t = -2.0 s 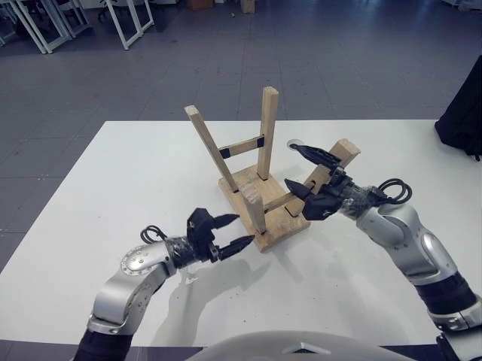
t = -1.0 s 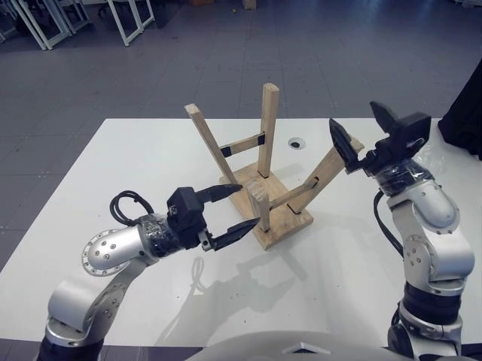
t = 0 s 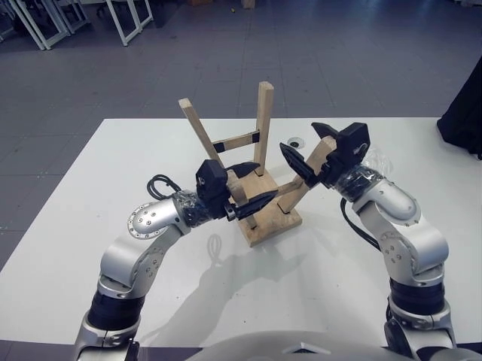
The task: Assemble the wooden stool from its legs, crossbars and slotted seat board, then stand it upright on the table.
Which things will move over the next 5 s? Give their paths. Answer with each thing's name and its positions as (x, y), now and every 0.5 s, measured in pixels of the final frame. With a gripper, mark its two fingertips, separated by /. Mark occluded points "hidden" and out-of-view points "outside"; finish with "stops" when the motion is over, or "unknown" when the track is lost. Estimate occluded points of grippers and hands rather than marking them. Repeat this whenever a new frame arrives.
wooden stool: (257, 172) (259, 173) (262, 174) (263, 174) (264, 174) (264, 174) (264, 174) (262, 175) (260, 178) (259, 180) (263, 202)
left gripper: (261, 165)/(279, 190) (249, 166)/(267, 191) (229, 173)/(248, 196) (217, 175)/(236, 196) (205, 177)/(224, 195) (202, 183)/(221, 199) (219, 201)/(235, 223) (232, 217)/(243, 241) (225, 213)/(237, 231) (221, 210)/(232, 222) (223, 227)/(232, 239)
right gripper: (311, 123)/(279, 143) (308, 130)/(285, 150) (300, 142)/(289, 168) (284, 154)/(274, 183) (269, 167)/(259, 197) (263, 183)/(254, 217) (316, 192)/(303, 210) (303, 190)/(290, 210) (300, 201)/(288, 222) (297, 204)/(286, 220) (304, 222)/(296, 236)

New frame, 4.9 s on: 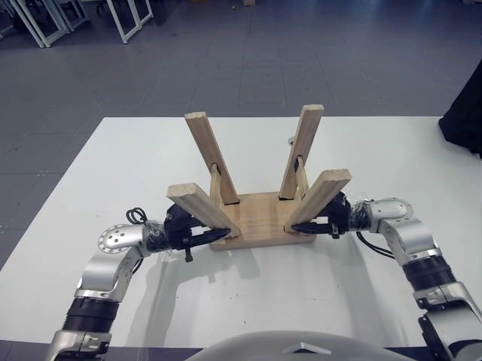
wooden stool: (261, 189) (271, 256) (280, 240) (280, 240) (283, 239) (289, 234) (289, 233) (287, 209) (285, 167) (276, 141) (268, 115)
left gripper: (223, 217)/(231, 230) (223, 263)/(233, 275) (209, 247)/(215, 259) (214, 266)/(221, 296) (227, 270)/(233, 307) (237, 266)/(242, 293) (237, 275)/(241, 292) (227, 259)/(233, 273) (212, 221)/(222, 235) (202, 175)/(207, 174) (191, 129)/(192, 114)
right gripper: (299, 213)/(291, 226) (322, 259)/(316, 275) (328, 234)/(321, 240) (355, 236)/(354, 254) (349, 251)/(349, 276) (335, 265)/(333, 286) (333, 270)/(331, 285) (345, 250)/(342, 264) (364, 215)/(361, 229) (350, 180)/(351, 179) (335, 145)/(341, 129)

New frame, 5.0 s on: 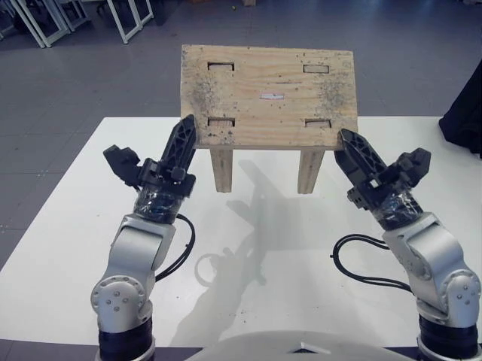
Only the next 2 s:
wooden stool: (268, 115) (263, 137) (259, 151) (273, 152) (283, 148)
left gripper: (191, 129)/(192, 114) (191, 130)/(190, 117) (188, 134)/(188, 119) (204, 134)/(228, 130) (205, 131)/(236, 132)
right gripper: (335, 145)/(341, 129) (330, 148)/(331, 125) (334, 143)/(332, 124) (337, 106)/(316, 107) (329, 109)/(299, 124)

